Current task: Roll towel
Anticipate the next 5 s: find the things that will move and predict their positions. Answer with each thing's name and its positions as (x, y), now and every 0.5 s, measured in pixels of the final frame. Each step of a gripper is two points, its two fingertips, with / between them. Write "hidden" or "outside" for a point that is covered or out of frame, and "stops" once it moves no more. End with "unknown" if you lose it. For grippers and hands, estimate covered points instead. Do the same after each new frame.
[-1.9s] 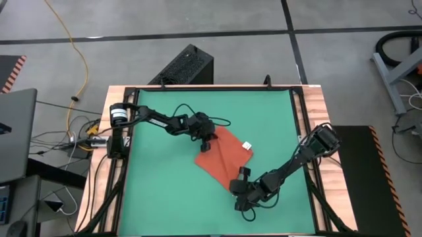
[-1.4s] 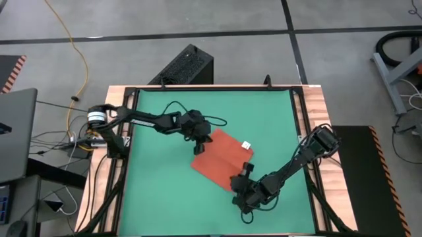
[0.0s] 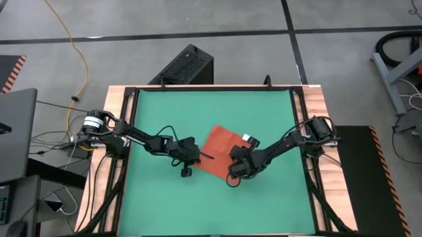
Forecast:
orange towel: (224, 154) (224, 154) (224, 154) (224, 154) (224, 154) (225, 155) (226, 158) (221, 155) (203, 149) (191, 141) (190, 157)
robot's left gripper: (201, 161)/(201, 161) (202, 161)/(202, 161) (204, 171)/(204, 171) (204, 170)/(204, 170) (204, 170)/(204, 170) (204, 171)/(204, 171) (207, 163)/(207, 163) (207, 163)/(207, 163) (214, 178)/(214, 178) (173, 158)/(173, 158) (175, 140)/(175, 140)
robot's right gripper: (239, 149)/(239, 149) (228, 163)/(229, 162) (229, 182)/(231, 173) (231, 184)/(233, 174) (235, 179)/(236, 175) (234, 178)/(234, 178) (235, 173)/(235, 173) (228, 158)/(228, 158) (209, 135)/(209, 135) (194, 126)/(194, 126) (198, 154)/(198, 154)

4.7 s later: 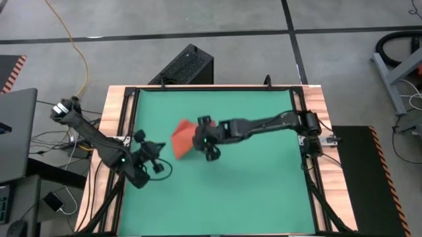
orange towel: (189, 137) (191, 170) (200, 160) (197, 151) (184, 153) (179, 154) (178, 154) (178, 154) (177, 153) (176, 157) (173, 156)
robot's left gripper: (167, 143)/(167, 143) (180, 141)/(180, 141) (202, 168)/(202, 168) (190, 172)/(190, 172) (164, 175)/(164, 175) (162, 166)/(162, 166) (163, 163)/(163, 163) stops
robot's right gripper: (198, 138)/(198, 138) (202, 159)/(202, 159) (197, 138)/(197, 138) (190, 120)/(190, 120) (179, 129)/(179, 127) (184, 129)/(182, 121) (188, 157)/(185, 150) (187, 155)/(184, 147) (181, 145)/(181, 145) (168, 150)/(168, 147) (173, 157)/(171, 150)

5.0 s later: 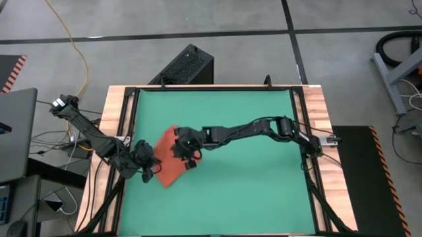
orange towel: (173, 156) (171, 155) (177, 161) (180, 165) (183, 165) (192, 161) (202, 145) (202, 145) (210, 155) (216, 161) (216, 161)
robot's left gripper: (162, 162)/(162, 162) (158, 150)/(158, 150) (162, 170)/(162, 170) (176, 174)/(176, 174) (162, 157)/(162, 157) (174, 169)/(174, 169) (184, 151)/(184, 151) (181, 153)/(181, 153) (186, 161)/(186, 161) (191, 176)/(191, 176) (189, 184)/(188, 190)
robot's right gripper: (173, 157)/(171, 150) (180, 173)/(179, 169) (194, 181)/(194, 181) (186, 189)/(186, 188) (191, 184)/(191, 184) (223, 176)/(222, 176) (213, 163)/(213, 162) (198, 171)/(198, 171) (219, 190)/(219, 189) (238, 182)/(238, 181) (258, 167)/(262, 159)

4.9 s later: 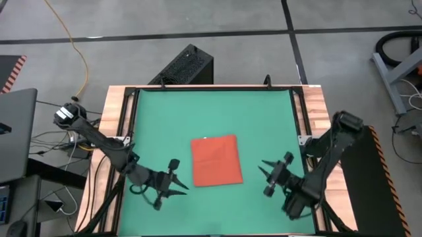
robot's left gripper: (189, 189)/(188, 193) (198, 174)/(198, 180) (205, 165)/(205, 170) (198, 161)/(198, 165) (200, 162)/(200, 167) (199, 162)/(199, 167) (197, 163)/(198, 167) (197, 163)/(197, 168) (198, 170)/(197, 175) (201, 174)/(201, 177) (198, 181)/(198, 181)
robot's right gripper: (259, 168)/(263, 161) (245, 171)/(246, 163) (232, 156)/(233, 150) (235, 159)/(236, 155) (233, 173)/(233, 168) (228, 192)/(227, 180) (235, 189)/(236, 178) (234, 186)/(235, 178) (235, 182)/(235, 182) stops

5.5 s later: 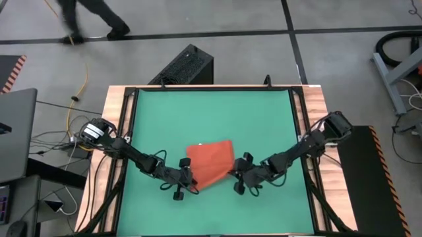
robot's left gripper: (197, 184)/(197, 184) (196, 185)/(196, 185) (192, 182)/(192, 182) (198, 194)/(198, 194) (201, 198)/(201, 198) (202, 184)/(202, 184) (204, 199)/(204, 199) (202, 181)/(202, 181) (201, 175)/(201, 175) (203, 171)/(203, 171) (206, 173)/(206, 173)
robot's right gripper: (229, 174)/(229, 173) (231, 166)/(232, 166) (230, 165)/(230, 165) (229, 164)/(229, 163) (229, 163)/(229, 162) (229, 163)/(229, 162) (228, 162)/(229, 162) (228, 162)/(228, 162) (229, 162)/(229, 161) (230, 161)/(230, 161) (233, 158)/(234, 158)

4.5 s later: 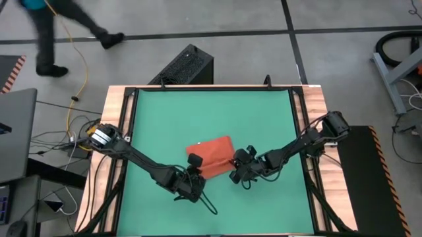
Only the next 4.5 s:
robot's left gripper: (203, 171)/(203, 171) (206, 173)/(206, 173) (208, 185)/(208, 185) (208, 185)/(208, 185) (209, 175)/(209, 175) (204, 169)/(204, 169) (203, 168)/(203, 168) (202, 167)/(202, 167) (201, 163)/(201, 163) (202, 170)/(202, 170)
robot's right gripper: (230, 161)/(230, 161) (233, 158)/(234, 158) (232, 156)/(233, 155) (232, 155)/(233, 155) (232, 155)/(232, 155) (232, 154)/(233, 154) (233, 152)/(235, 151) (233, 151)/(235, 149) (233, 152)/(233, 152) (234, 159)/(234, 159)

